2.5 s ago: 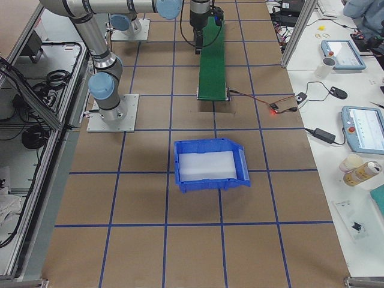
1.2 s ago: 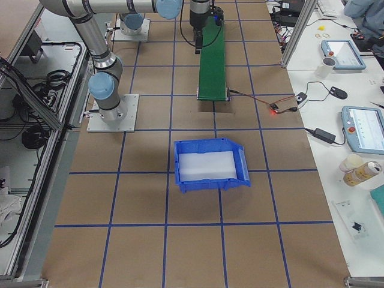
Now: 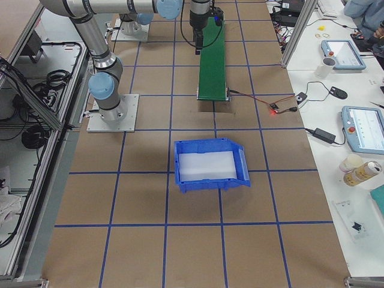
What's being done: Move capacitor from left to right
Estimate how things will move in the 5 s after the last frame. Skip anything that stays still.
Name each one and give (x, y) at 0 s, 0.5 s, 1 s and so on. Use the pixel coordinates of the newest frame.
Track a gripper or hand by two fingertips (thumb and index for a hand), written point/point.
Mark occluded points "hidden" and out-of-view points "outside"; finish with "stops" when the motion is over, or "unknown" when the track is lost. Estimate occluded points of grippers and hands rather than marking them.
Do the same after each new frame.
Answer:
robot's left gripper: outside outside outside outside outside outside outside outside outside outside (213, 1)/(212, 3)

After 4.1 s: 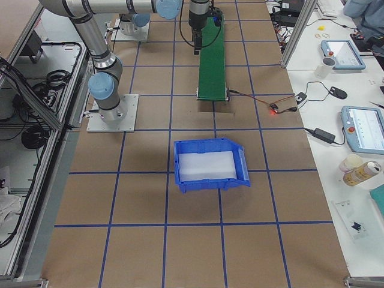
person's hand: outside outside outside outside outside outside (375, 15)/(376, 19) (373, 18)/(373, 22) (370, 22)/(370, 27) (368, 26)/(366, 31) (367, 27)/(365, 32)
robot's left gripper: outside outside (213, 4)/(212, 6) (214, 12)/(213, 14) (212, 12)/(211, 15) (208, 4)/(207, 10) outside/(201, 4) outside outside outside outside
robot's right gripper: (195, 42)/(197, 55) (195, 43)/(197, 55) (195, 43)/(197, 55) (195, 43)/(197, 55) (195, 43)/(197, 55) (196, 45)/(198, 57) (206, 62)/(208, 74) (210, 75)/(212, 86) (210, 74)/(212, 86) (211, 71)/(212, 84) (213, 71)/(212, 84)

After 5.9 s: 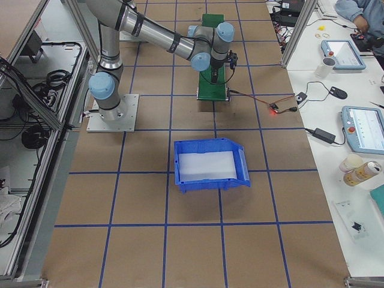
small dark capacitor: hidden hidden hidden hidden hidden hidden hidden (213, 77) (213, 81) (214, 85) (218, 90)
robot's right gripper: (212, 71)/(212, 84) (212, 71)/(212, 84) (212, 72)/(211, 84) (212, 72)/(212, 84) (212, 72)/(212, 84) (212, 71)/(212, 84) (212, 72)/(212, 84) (213, 72)/(212, 85) (213, 75)/(212, 86) (212, 84)/(212, 90) (216, 88)/(217, 92)

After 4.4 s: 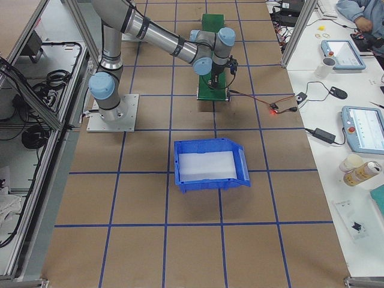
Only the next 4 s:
small dark capacitor: (213, 84) (217, 89) (218, 112) (217, 145) (216, 156) (214, 168) stops
robot's right gripper: (212, 81)/(212, 90) (215, 86)/(215, 90) (218, 106)/(220, 111) (215, 153)/(218, 158) (214, 167)/(217, 173) (212, 152)/(222, 167) (215, 99)/(224, 114) (210, 52)/(215, 64) (205, 42)/(209, 53)

